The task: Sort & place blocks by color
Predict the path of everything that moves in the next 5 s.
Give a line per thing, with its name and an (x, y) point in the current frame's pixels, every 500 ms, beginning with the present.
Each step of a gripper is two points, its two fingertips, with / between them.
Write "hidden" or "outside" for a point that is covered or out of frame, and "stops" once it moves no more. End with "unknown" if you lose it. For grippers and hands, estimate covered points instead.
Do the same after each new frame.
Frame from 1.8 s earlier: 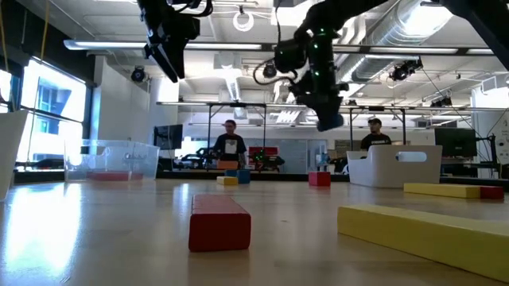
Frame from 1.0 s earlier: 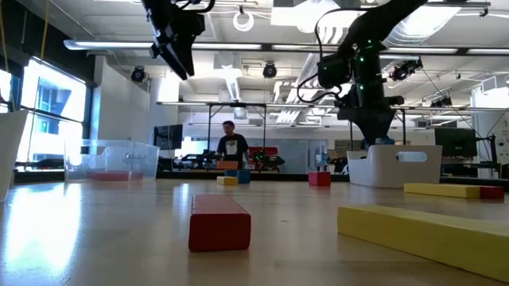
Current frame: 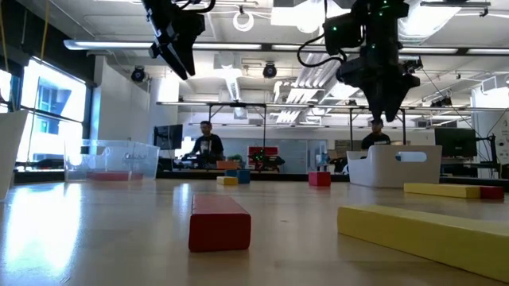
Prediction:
long yellow block: (441, 190) (441, 190) (441, 190) (441, 190) (441, 190) (441, 190) (441, 190) (439, 190) (409, 173) (342, 126) (301, 75)
robot's left gripper: (186, 79)/(193, 76) (186, 79)/(193, 76) (187, 79)/(193, 75) (187, 79)/(193, 75) (187, 79)/(193, 75) (187, 79)/(194, 75) (187, 79)/(194, 75) (187, 79)/(194, 75) (187, 79)/(194, 75) (185, 80)/(195, 74) (210, 66)/(221, 58)
robot's right gripper: (377, 120)/(389, 123) (384, 116)/(395, 117) (397, 109)/(408, 111) (425, 106)/(434, 103) (440, 144)/(451, 140) (414, 167)/(425, 168) (409, 178)/(420, 178) (417, 197)/(426, 195) (385, 180)/(391, 181) (318, 123)/(324, 126) (285, 71)/(291, 75)

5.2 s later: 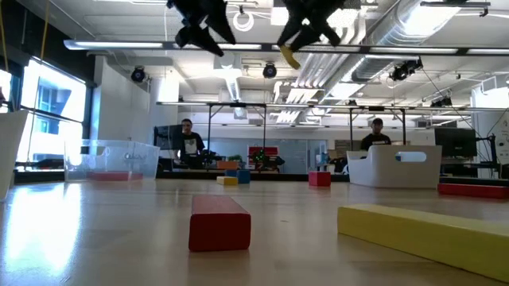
long yellow block: (289, 56) (273, 25) (263, 16) (254, 8) (250, 10) (242, 14) (212, 15) (121, 6) hidden (12, 3) hidden
robot's left gripper: (224, 54)/(235, 44) (241, 32)/(253, 20) (250, 18)/(261, 4) (252, 15)/(264, 1) (258, 21)/(266, 14) (261, 21)/(262, 20) (231, 33)/(232, 32) (135, 40)/(134, 38) (22, 18)/(17, 14) outside outside
robot's right gripper: (278, 48)/(284, 53) (267, 14)/(272, 19) (258, 1)/(263, 8) outside outside outside/(252, 2) (249, 2)/(254, 9) (253, 8)/(258, 14) (257, 16)/(263, 21) (258, 18)/(263, 22) (259, 23)/(265, 28)

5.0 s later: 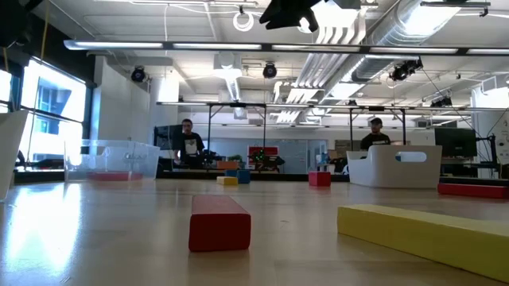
short red block: (320, 179) (320, 179) (320, 179) (320, 179) (320, 179) (320, 179) (320, 179) (320, 179) (320, 179) (307, 169) (281, 149)
robot's left gripper: outside outside outside (84, 48)/(80, 26) (132, 66)/(137, 54) (139, 74)/(145, 65) (141, 77)/(148, 69) (144, 78)/(151, 70) (144, 77)/(151, 70) (145, 77)/(152, 70) (153, 72)/(160, 65)
robot's right gripper: (260, 24)/(265, 28) (260, 24)/(265, 28) (260, 25)/(265, 29) (263, 30)/(268, 34) (267, 42)/(273, 51) (272, 56)/(285, 68) (281, 115)/(297, 122) (297, 151)/(314, 153) (311, 171)/(327, 170) (312, 179)/(324, 179) (300, 175)/(307, 176)

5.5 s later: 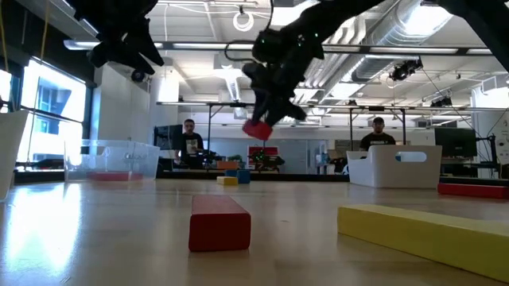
short red block: (257, 130) (226, 68) (206, 38) (206, 38) (205, 41) (196, 56) (154, 101) (122, 119) (112, 142) (106, 155) (101, 162)
robot's left gripper: (156, 73)/(163, 66) (175, 56)/(179, 44) (192, 45)/(194, 31) (207, 35)/(209, 20) (206, 36)/(208, 28) (197, 55)/(198, 50) (155, 94)/(159, 94) (122, 113)/(128, 114) (114, 140)/(120, 142) (110, 145)/(120, 147) (119, 136)/(131, 138)
robot's right gripper: (255, 128)/(260, 132) (224, 65)/(227, 72) (207, 34)/(206, 41) (207, 32)/(206, 39) (206, 31)/(206, 38) (206, 42)/(210, 54) (208, 49)/(214, 61) (208, 49)/(215, 61) (225, 67)/(233, 79) (232, 74)/(241, 84) (235, 81)/(247, 90)

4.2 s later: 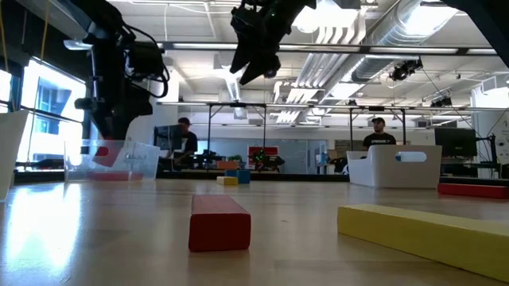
short red block: (109, 151) (104, 158) (99, 164) stops
blue arch block: (238, 176) (238, 176) (238, 176) (238, 176) (239, 175) (240, 175) (241, 175) (242, 176) (247, 176) (263, 177) (272, 170)
robot's left gripper: (111, 145)/(118, 146) (110, 144)/(122, 147) (135, 121)/(146, 122) (150, 103)/(162, 102) stops
robot's right gripper: (231, 73)/(240, 83) (234, 78)/(245, 87) (233, 88)/(246, 96) (230, 126)/(244, 131) (231, 164)/(245, 167) (237, 170)/(251, 171) (242, 175)/(254, 174) (247, 175)/(253, 175) (250, 175)/(254, 175) (269, 177)/(273, 177) (277, 167)/(282, 167)

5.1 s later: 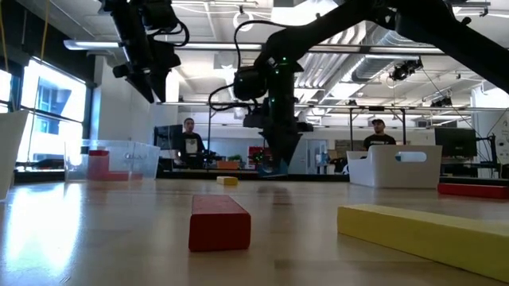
blue arch block: (273, 168) (298, 142) (338, 133) (368, 140) hidden hidden hidden hidden hidden hidden hidden
robot's right gripper: (278, 166)/(283, 165) (302, 140)/(307, 138) (333, 126)/(338, 123) (376, 139)/(383, 136) (372, 142)/(387, 139) (350, 128)/(368, 129) (338, 112)/(360, 117) (374, 110)/(397, 112) (421, 115)/(436, 110) (456, 150)/(470, 146) (486, 190)/(503, 185)

